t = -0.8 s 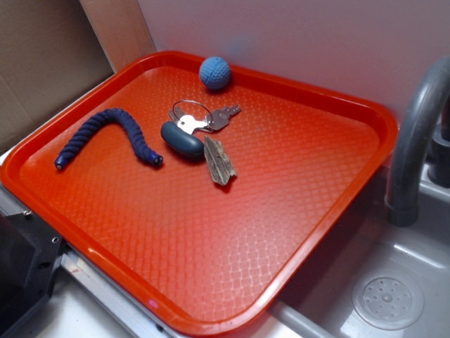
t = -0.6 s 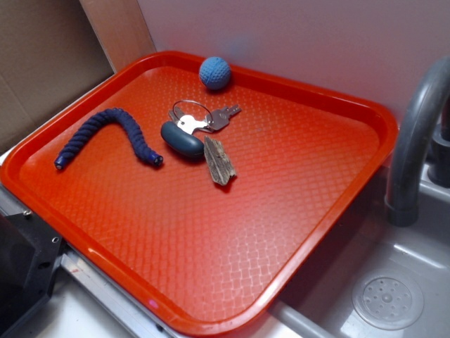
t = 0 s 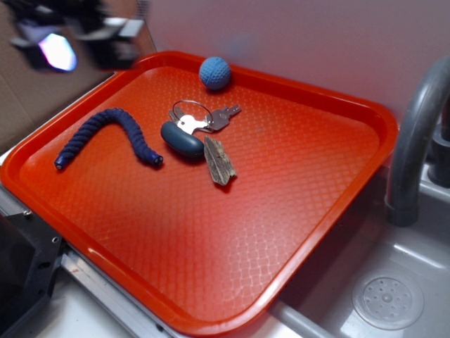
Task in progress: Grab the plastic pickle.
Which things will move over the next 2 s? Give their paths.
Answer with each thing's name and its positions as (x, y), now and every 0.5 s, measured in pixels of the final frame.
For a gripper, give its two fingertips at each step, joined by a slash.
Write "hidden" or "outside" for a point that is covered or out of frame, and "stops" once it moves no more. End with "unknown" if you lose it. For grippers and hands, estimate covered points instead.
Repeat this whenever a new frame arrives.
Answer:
dark green plastic pickle: (182, 140) (183, 139) (190, 133) (174, 133) (129, 97)
navy blue twisted rope: (109, 134) (109, 135) (108, 135) (104, 138) (99, 140)
silver keys on a ring: (202, 118) (205, 116) (215, 106) (218, 101) (217, 101)
brown piece of wood: (219, 161) (219, 161) (220, 162) (216, 176) (215, 187)
robot's right gripper: (71, 62)/(122, 59) (159, 132)/(208, 116) (174, 139)/(216, 128) (179, 148)/(209, 142) (141, 100)/(170, 97)

